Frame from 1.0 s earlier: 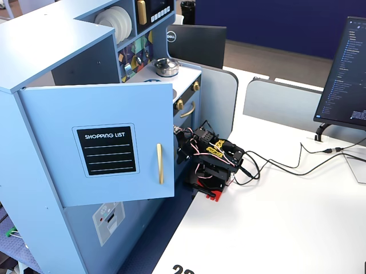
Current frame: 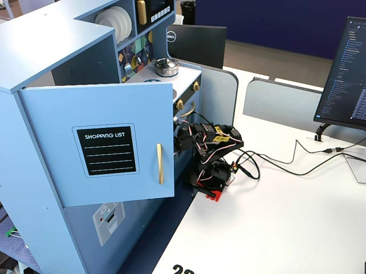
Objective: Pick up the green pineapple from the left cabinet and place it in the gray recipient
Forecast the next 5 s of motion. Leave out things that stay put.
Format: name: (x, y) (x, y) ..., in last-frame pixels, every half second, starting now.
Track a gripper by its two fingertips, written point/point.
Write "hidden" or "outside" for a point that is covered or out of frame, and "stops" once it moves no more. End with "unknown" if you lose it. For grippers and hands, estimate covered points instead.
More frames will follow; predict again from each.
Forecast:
black robot gripper: (152, 151)/(152, 144) (146, 152)/(144, 141) (139, 154)/(135, 142) (132, 154)/(128, 143) (124, 152)/(122, 144) (123, 151)/(121, 144) (134, 138)/(134, 133) (149, 107)/(151, 102) (142, 88)/(147, 83) (132, 96)/(140, 88) (150, 109)/(157, 103)

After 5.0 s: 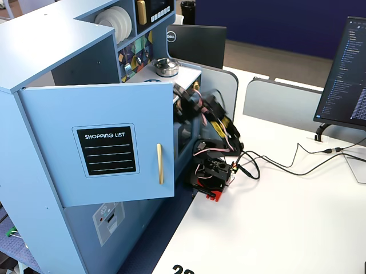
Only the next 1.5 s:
black robot gripper: (150, 109)/(157, 103) (160, 152)/(162, 148) (164, 159)/(167, 155) (165, 159)/(167, 155)

